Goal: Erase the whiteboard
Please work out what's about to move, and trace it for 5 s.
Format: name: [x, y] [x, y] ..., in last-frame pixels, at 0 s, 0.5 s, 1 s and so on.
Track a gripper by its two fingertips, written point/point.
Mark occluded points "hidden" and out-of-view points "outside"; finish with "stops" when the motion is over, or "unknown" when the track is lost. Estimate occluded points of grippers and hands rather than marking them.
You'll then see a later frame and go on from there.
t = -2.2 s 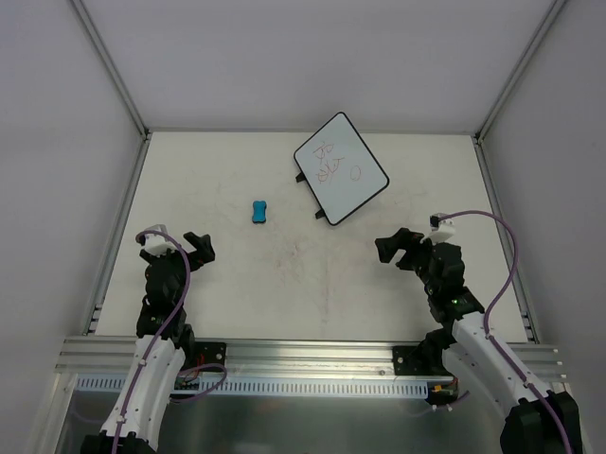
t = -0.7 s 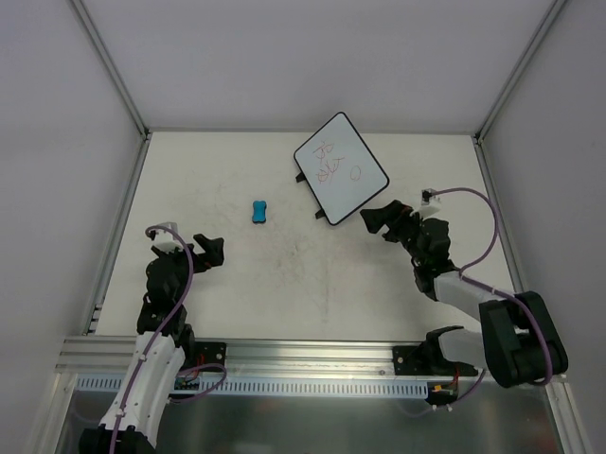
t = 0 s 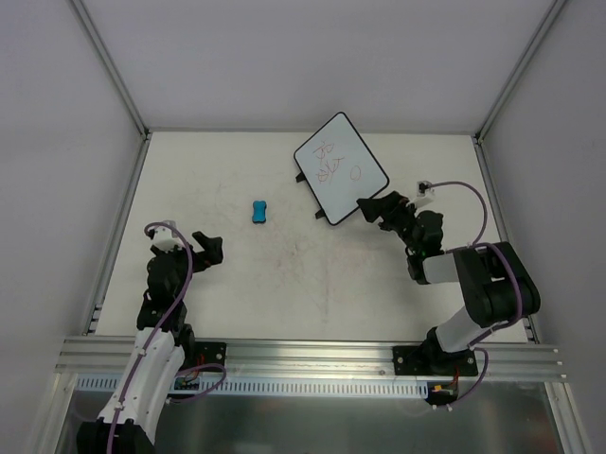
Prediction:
robot's left gripper: [193, 245]/[220, 238] [192, 246]/[219, 237] [204, 241]/[229, 235] [224, 229]/[250, 226] [231, 211]/[259, 209] [242, 207]/[268, 206] [253, 207]/[279, 207] [248, 209]/[274, 209] [253, 211]/[271, 211] [257, 209]/[267, 209] [256, 210]/[264, 210]
robot's right gripper: [360, 199]/[375, 204] [358, 190]/[370, 194] [363, 189]/[370, 192] [365, 188]/[368, 190] stops

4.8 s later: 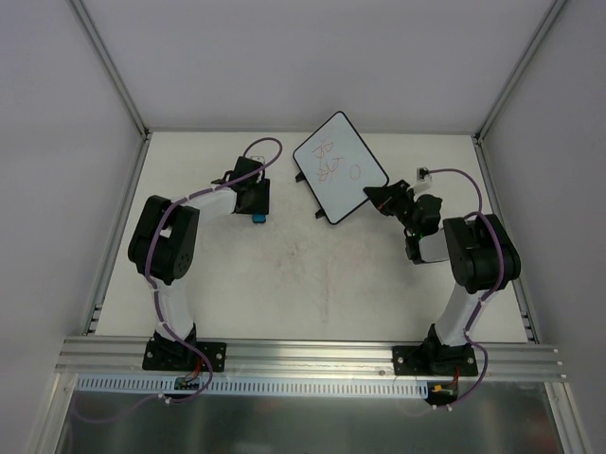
blue eraser: [259, 212] [256, 210] [276, 168] [299, 142] [312, 136] [325, 137] [329, 137] [315, 140] [307, 143] [325, 143] [338, 145]
robot's left gripper: [255, 211]/[267, 211] [256, 208]/[263, 209] [274, 166]/[281, 166] [299, 138]/[305, 136] [312, 134]/[317, 134] [325, 134]/[329, 134] [330, 135]/[335, 135] [318, 136]/[323, 136] [307, 142]/[312, 141] [326, 141]/[331, 141] [340, 143]/[345, 144]

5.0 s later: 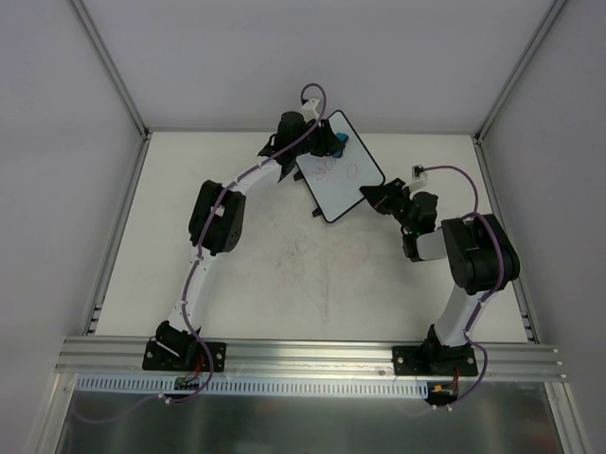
blue eraser: [339, 145] [319, 151] [313, 155] [328, 158] [352, 164] [346, 165] [318, 168] [308, 171] [319, 170] [352, 174] [350, 174]
robot's left gripper: [340, 143]/[345, 144] [319, 151]/[324, 149] [313, 155]/[318, 154] [332, 157]/[337, 157] [353, 163]/[358, 165] [346, 162]/[351, 163] [319, 168]/[324, 166] [308, 172]/[313, 169] [319, 169]/[324, 168] [353, 174]/[359, 176] [354, 173]/[360, 175]

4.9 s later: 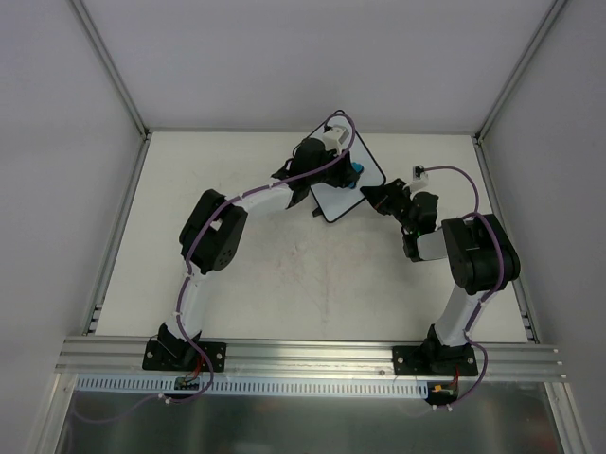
blue eraser: [354, 175] [339, 172] [324, 168] [306, 170] [312, 163] [296, 163] [267, 190] [249, 210] stops
robot's left gripper: [354, 174]/[360, 176] [339, 170]/[345, 170] [324, 168]/[330, 167] [307, 171]/[311, 169] [312, 161]/[317, 160] [296, 160]/[301, 158] [257, 194]/[264, 193] [241, 208]/[254, 208] [231, 209]/[257, 208] [226, 206]/[256, 204] [224, 203]/[254, 201]
robot's right gripper: [362, 188]/[362, 188] [362, 188]/[362, 188] [362, 188]/[362, 188] [361, 188]/[361, 188] [361, 188]/[361, 188] [361, 188]/[361, 188] [361, 188]/[361, 188] [361, 188]/[361, 188] [360, 188]/[361, 188] [354, 189]/[360, 192] [352, 195]/[366, 202]

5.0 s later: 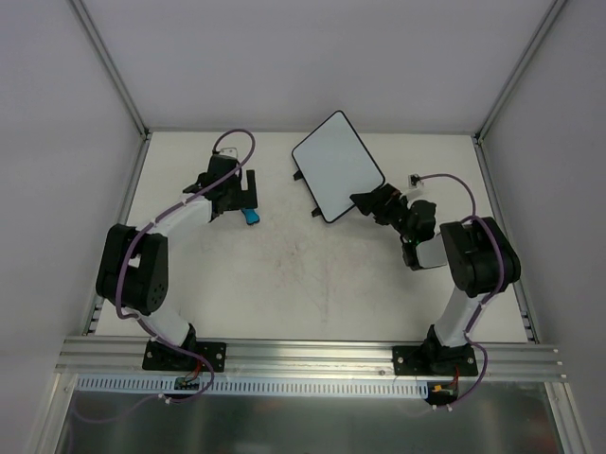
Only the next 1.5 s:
robot's left gripper: [224, 203]/[254, 201] [217, 210]/[248, 206] [204, 228]/[235, 224] [200, 239]/[231, 236]
robot's right gripper: [352, 195]/[366, 202] [376, 197]/[399, 200] [394, 227]/[423, 232] [394, 242]/[422, 246]

